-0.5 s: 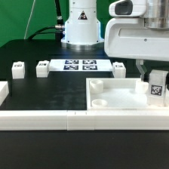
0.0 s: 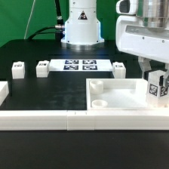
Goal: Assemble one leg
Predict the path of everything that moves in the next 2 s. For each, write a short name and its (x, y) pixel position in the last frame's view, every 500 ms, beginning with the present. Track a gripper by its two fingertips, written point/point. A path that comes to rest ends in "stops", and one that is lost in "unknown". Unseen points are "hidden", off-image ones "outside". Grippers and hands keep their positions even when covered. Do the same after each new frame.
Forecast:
gripper: (151, 80)/(163, 84) (153, 79)/(157, 84) (155, 79)/(155, 84) (157, 76)/(158, 88) (151, 77)/(167, 87)

